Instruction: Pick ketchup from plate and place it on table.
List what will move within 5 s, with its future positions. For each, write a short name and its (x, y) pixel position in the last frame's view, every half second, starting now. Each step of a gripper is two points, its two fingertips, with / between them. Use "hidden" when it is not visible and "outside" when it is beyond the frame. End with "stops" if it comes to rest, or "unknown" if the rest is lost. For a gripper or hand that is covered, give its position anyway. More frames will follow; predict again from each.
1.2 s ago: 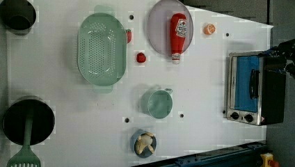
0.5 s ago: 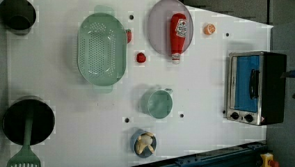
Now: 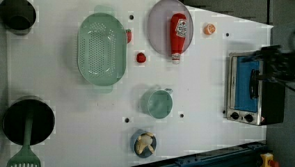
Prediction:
red ketchup bottle: (178, 36) (178, 36) (178, 36) (178, 36) (178, 36) (178, 36) (188, 34) (212, 32) (236, 29) (234, 45) (227, 65)
robot gripper: (255, 78)/(241, 60) (229, 67)/(223, 54) (204, 55)/(205, 47) (180, 46)/(187, 42) (171, 45)/(178, 42) (169, 42)/(175, 40) (179, 38)/(184, 36) (203, 35)/(207, 33) (226, 31)/(230, 29) (224, 47)/(228, 45) (218, 67)/(222, 65)

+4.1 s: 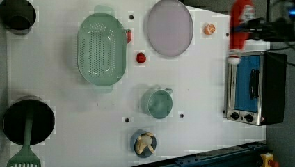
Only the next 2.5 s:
red ketchup bottle: (240, 29) (233, 48) (226, 68) (218, 86) (203, 91) (194, 94)
robot gripper: (230, 31)/(233, 29) (223, 50)/(227, 48) (217, 70)/(221, 68) (210, 87)/(215, 86) (201, 89)/(206, 87) (195, 90)/(200, 88)

